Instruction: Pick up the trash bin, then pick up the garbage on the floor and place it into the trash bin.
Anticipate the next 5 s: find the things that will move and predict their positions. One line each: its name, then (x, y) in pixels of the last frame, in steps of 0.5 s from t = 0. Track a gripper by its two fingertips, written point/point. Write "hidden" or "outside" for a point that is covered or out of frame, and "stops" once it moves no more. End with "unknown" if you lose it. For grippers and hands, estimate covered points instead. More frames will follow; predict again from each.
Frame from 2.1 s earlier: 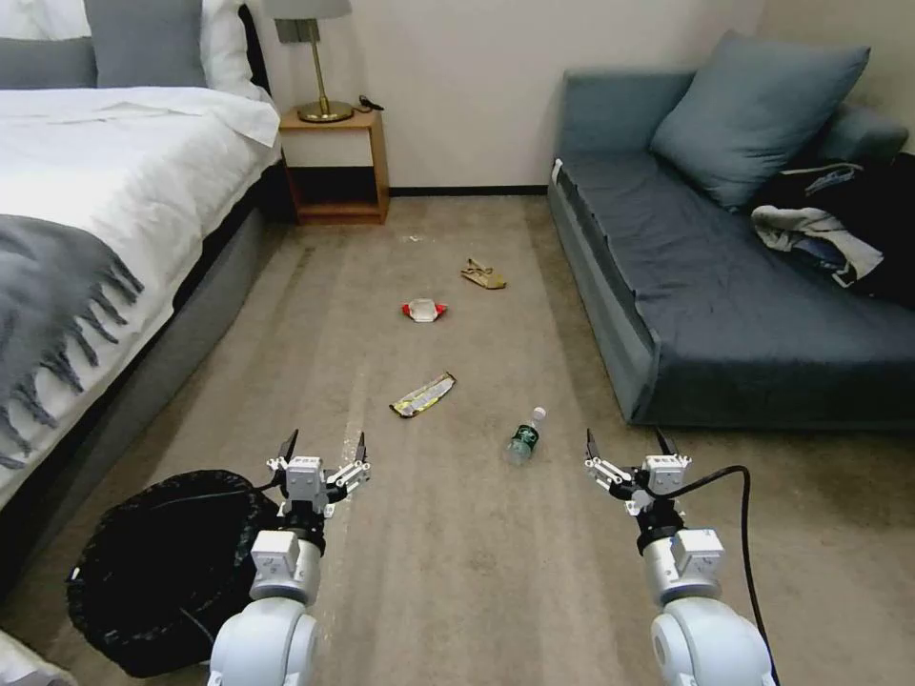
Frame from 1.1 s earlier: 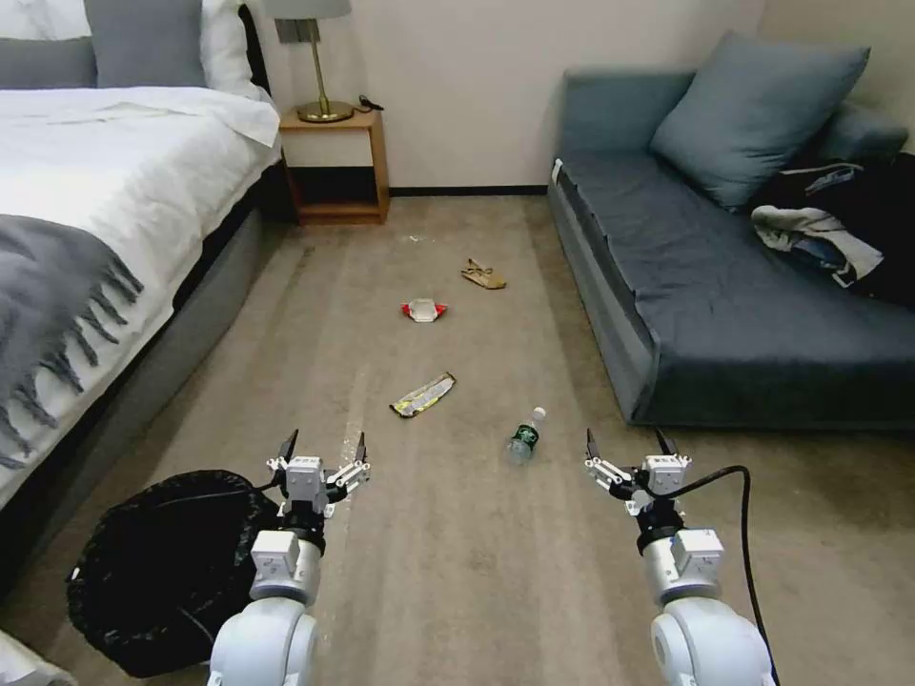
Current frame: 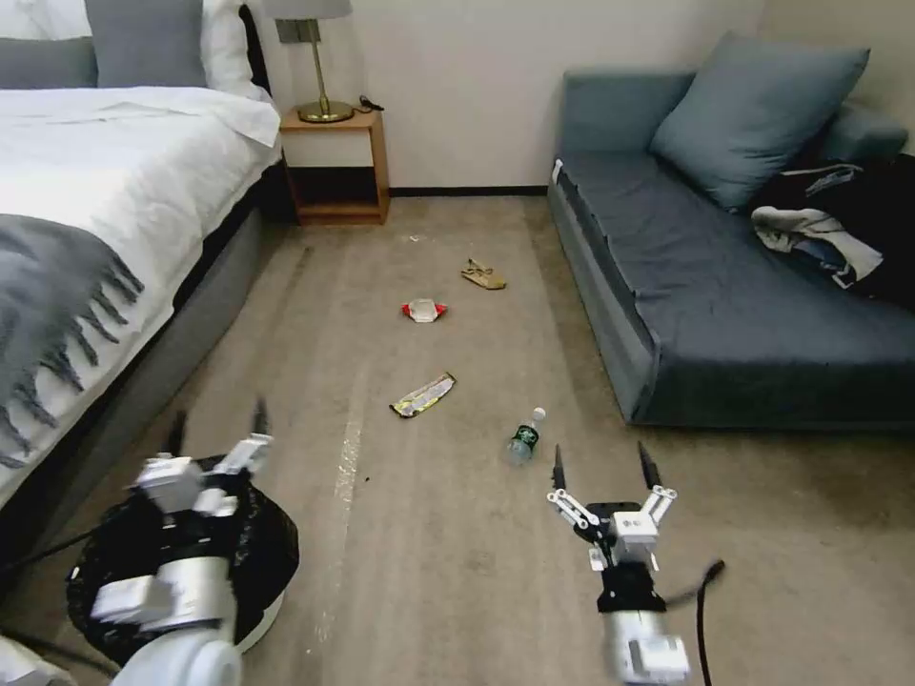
trash bin with black liner: (184, 572) (184, 572) (184, 572) (184, 572) (184, 572) (184, 572) (184, 572) (205, 548) (226, 525) (259, 497) (241, 508)
robot's left gripper: (181, 414)/(257, 397) (161, 436)/(244, 421) (175, 449)/(255, 439) (162, 462)/(238, 446) (76, 549)/(152, 504) (22, 613)/(109, 556) (80, 610)/(144, 566) (117, 594)/(139, 579) (132, 549)/(134, 547) (183, 478)/(185, 477) (153, 489)/(156, 488)
robot's right gripper: (639, 447)/(558, 450) (593, 443)/(518, 459) (620, 408)/(549, 429) (644, 390)/(574, 412) (625, 399)/(556, 425) (621, 404)/(553, 430) (621, 406)/(553, 433) (623, 408)/(554, 435) (621, 408)/(554, 428) (586, 413)/(523, 436) (584, 417)/(522, 442)

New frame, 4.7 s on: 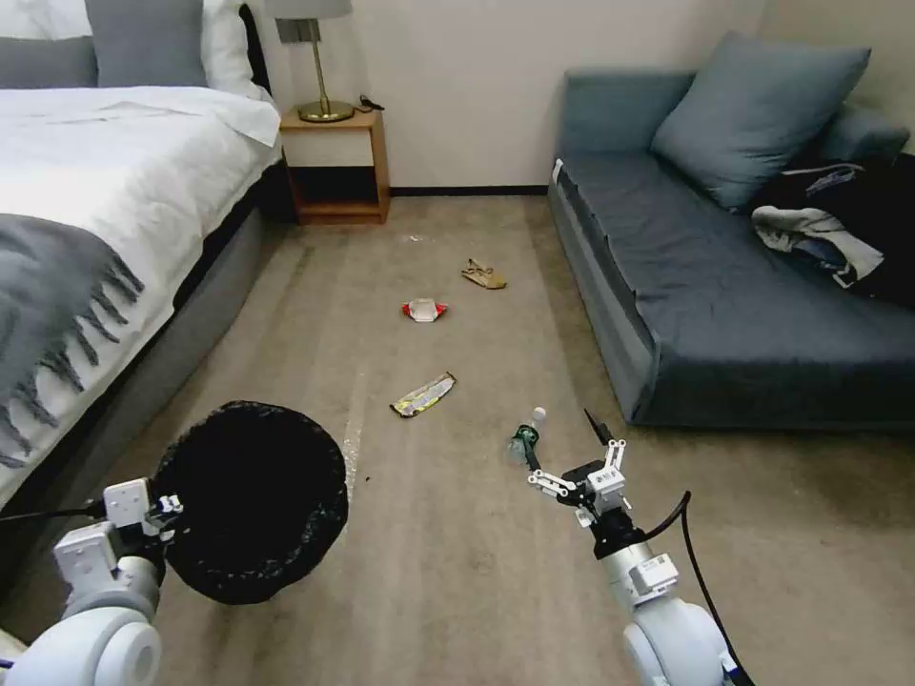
trash bin with black liner: (250, 502) (234, 512) (234, 512) (234, 512) (233, 512) (229, 511) (228, 510) (234, 512) (244, 513) (263, 508) (273, 507)
plastic bottle with green label: (525, 437) (525, 437) (531, 496) (538, 555) (540, 575) (539, 572) (539, 572) (513, 532) (450, 479) (325, 474) (315, 478)
yellow and silver wrapper: (423, 394) (423, 394) (417, 441) (411, 489) (410, 504) stops
red and white wrapper: (423, 310) (423, 310) (418, 339) (412, 369) (411, 378) stops
crumpled brown paper bag: (483, 276) (483, 276) (483, 299) (482, 322) stops
robot's left gripper: (166, 482)/(168, 481) (150, 493)/(153, 492) (151, 496)/(153, 495) (152, 497)/(155, 496) (151, 498)/(153, 497) (147, 498)/(150, 497) (143, 499)/(146, 498) (147, 497)/(149, 496) (162, 500)/(164, 499) (182, 492)/(185, 491) (194, 491)/(197, 490)
robot's right gripper: (587, 413)/(525, 437) (579, 419)/(519, 445) (580, 419)/(519, 445) (579, 418)/(519, 444) (585, 437)/(527, 456) (567, 552)/(517, 562) (569, 558)/(521, 565) (557, 551)/(535, 556) (462, 460)/(450, 464) (332, 464)/(320, 475) (323, 470)/(300, 489)

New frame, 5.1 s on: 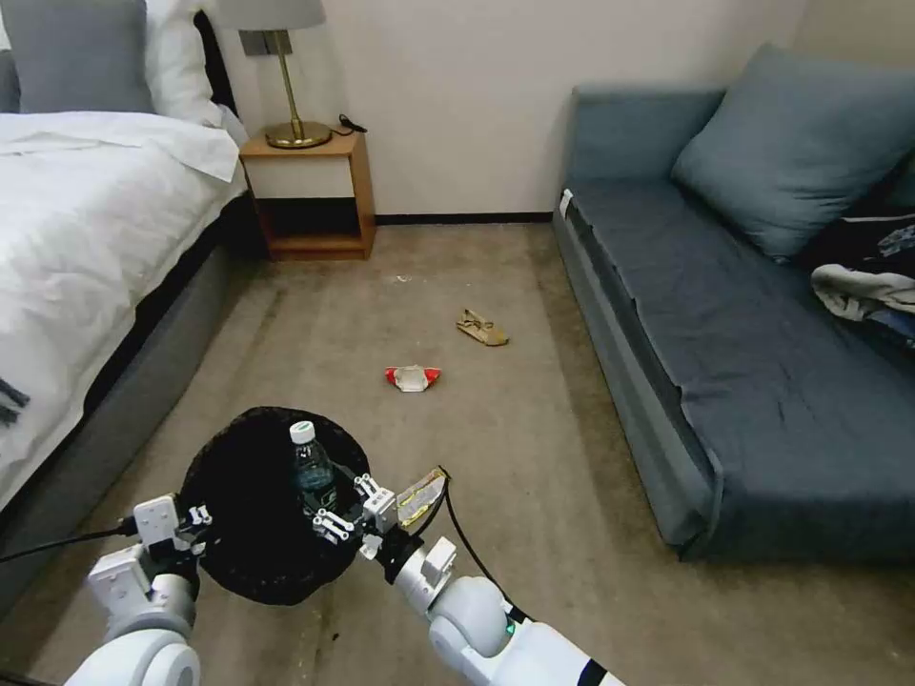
trash bin with black liner: (274, 506) (273, 503) (244, 493) (233, 503) (233, 499) (235, 497) (237, 492) stops
plastic bottle with green label: (315, 480) (290, 504) (259, 502) (244, 510) (244, 507) (246, 505) (249, 499) (251, 494) stops
yellow and silver wrapper: (410, 502) (410, 502) (410, 502) (410, 504) (403, 559) (402, 573) (402, 582) (402, 582) (402, 582) (405, 585) (407, 595)
red and white wrapper: (412, 377) (412, 377) (412, 377) (413, 380) (407, 412) (407, 419) stops
crumpled brown paper bag: (482, 329) (482, 329) (482, 329) (483, 330) (483, 354) (483, 361) stops
robot's left gripper: (196, 491)/(199, 490) (193, 488)/(196, 487) (162, 481)/(164, 480) (152, 492)/(154, 491) (152, 489)/(154, 488) (151, 489)/(153, 488) (155, 478)/(157, 477) stops
robot's right gripper: (327, 467)/(300, 489) (352, 453)/(299, 496) (495, 451)/(444, 483) (509, 477)/(460, 509) (502, 474)/(453, 505) (471, 483)/(428, 521) (467, 543)/(419, 560) (454, 542)/(406, 549) (455, 558)/(407, 559) (456, 560)/(419, 565) (444, 560)/(425, 564)

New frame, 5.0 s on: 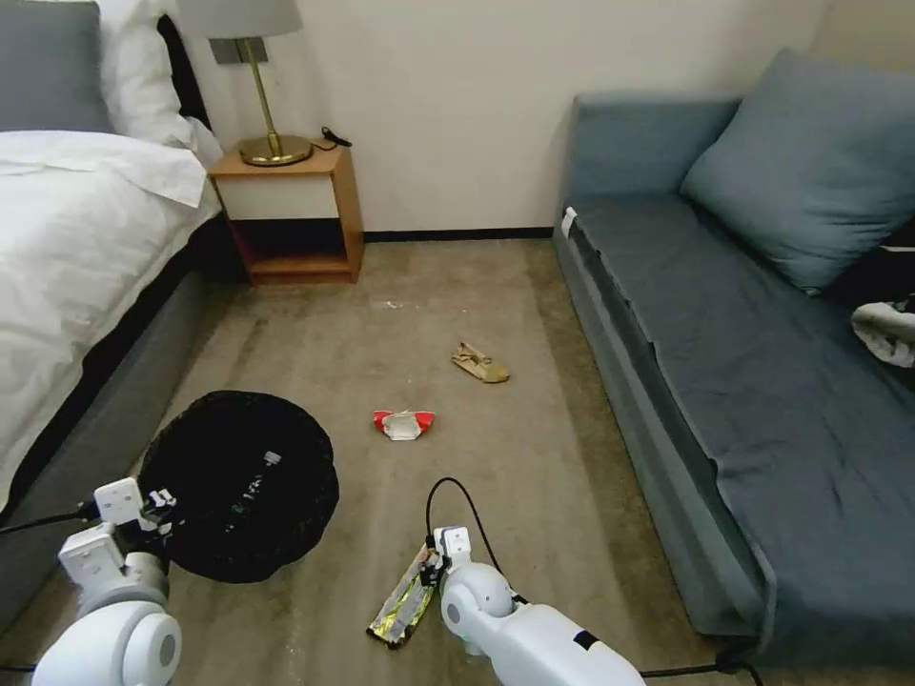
trash bin with black liner: (239, 486) (237, 487) (247, 502) (269, 504) (275, 503) (272, 502) (256, 497) (236, 501) stops
plastic bottle with green label: (250, 492) (249, 493) (254, 506) (279, 511) (283, 513) (281, 509) (270, 500) (243, 506) stops
yellow and silver wrapper: (407, 595) (422, 587) (390, 407) (321, 408) (295, 444) (292, 483) hidden hidden hidden hidden hidden
red and white wrapper: (403, 424) (406, 423) (406, 423) (406, 423) (406, 423) (406, 423) (406, 423) (406, 423) (405, 445) (403, 472) (401, 504)
crumpled brown paper bag: (480, 364) (483, 364) (483, 364) (483, 364) (483, 364) (483, 364) (483, 364) (483, 364) (486, 381) (489, 402) (491, 426)
robot's left gripper: (153, 477)/(156, 476) (154, 478)/(156, 477) (164, 487)/(166, 486) (189, 494)/(192, 493) (194, 492)/(196, 491) (191, 494)/(193, 493) (174, 485)/(176, 485) (150, 486)/(153, 485) stops
robot's right gripper: (444, 560)/(425, 564) (429, 547)/(429, 547) (418, 381)/(418, 381) (335, 375)/(334, 375) (305, 420)/(304, 421) (317, 425)/(284, 457) (401, 396)/(348, 435) (502, 419)/(452, 451) (495, 428)/(444, 461) (487, 426)/(437, 459) (477, 427)/(428, 461)

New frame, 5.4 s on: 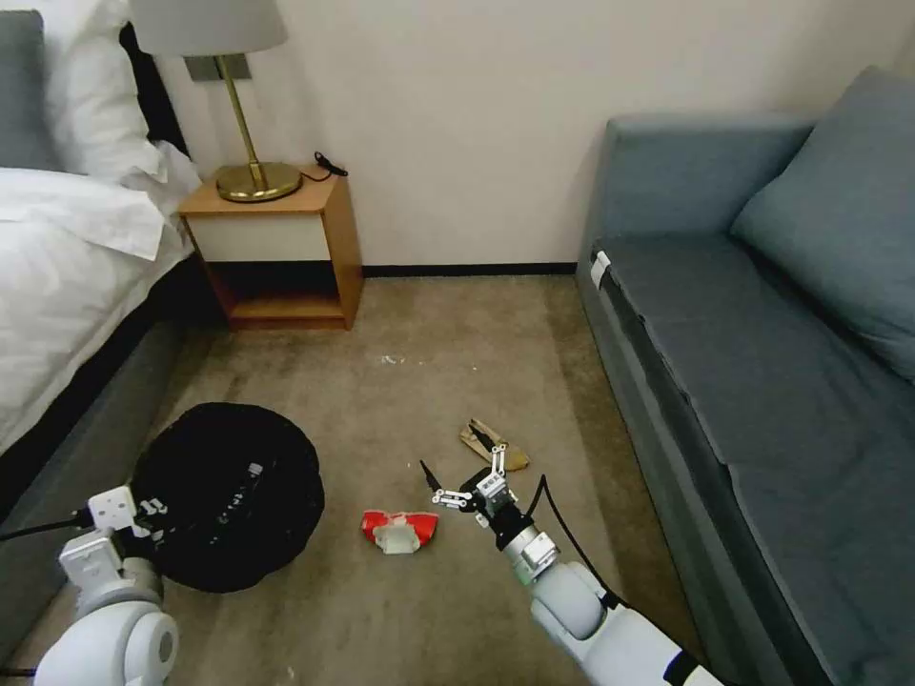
trash bin with black liner: (227, 497) (227, 496) (230, 498) (237, 500) (238, 501) (238, 502) (244, 500) (252, 498) (255, 498) (252, 495) (248, 491)
plastic bottle with green label: (234, 503) (234, 503) (238, 504) (246, 507) (245, 509) (246, 508) (252, 506) (260, 504) (263, 504) (261, 501) (258, 498)
red and white wrapper: (399, 530) (399, 536) (399, 536) (399, 536) (401, 537) (398, 487) (353, 471) (297, 466) (268, 499) (260, 517) (257, 513)
robot's left gripper: (142, 487)/(144, 487) (142, 487)/(145, 486) (146, 492)/(148, 491) (156, 493)/(158, 492) (153, 497)/(155, 496) (156, 495)/(158, 494) (160, 496)/(163, 495) (169, 490)/(171, 489) (175, 489)/(177, 488) (173, 488)/(175, 487) (165, 479)/(167, 478)
robot's right gripper: (470, 429)/(423, 464) (435, 458)/(400, 502) (425, 507)/(413, 561) (433, 516)/(415, 550) (419, 532)/(414, 541) (415, 508)/(415, 509) (359, 427)/(359, 427) (293, 466)/(293, 467) (299, 472)/(292, 480) (323, 430)/(289, 463) (450, 406)/(403, 444)

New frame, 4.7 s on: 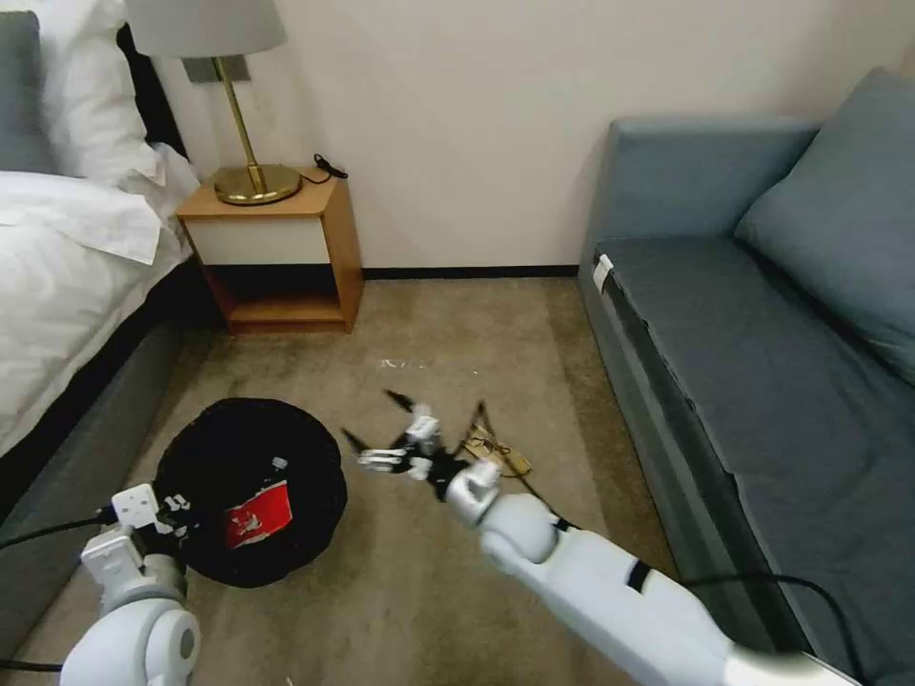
crumpled brown paper bag: (495, 450) (495, 450) (494, 453) (496, 477) (500, 505) (501, 517) (502, 522) (502, 522) (500, 522) (500, 509) (426, 440)
robot's right gripper: (377, 395)/(335, 431) (502, 394)/(450, 423) (575, 429)/(517, 444) (582, 427)/(524, 439) (571, 426)/(514, 442) (554, 434)/(503, 457) (512, 492)/(480, 532) (524, 501)/(494, 538) (519, 508)/(500, 531) (513, 514)/(511, 516) (450, 441)/(450, 441)

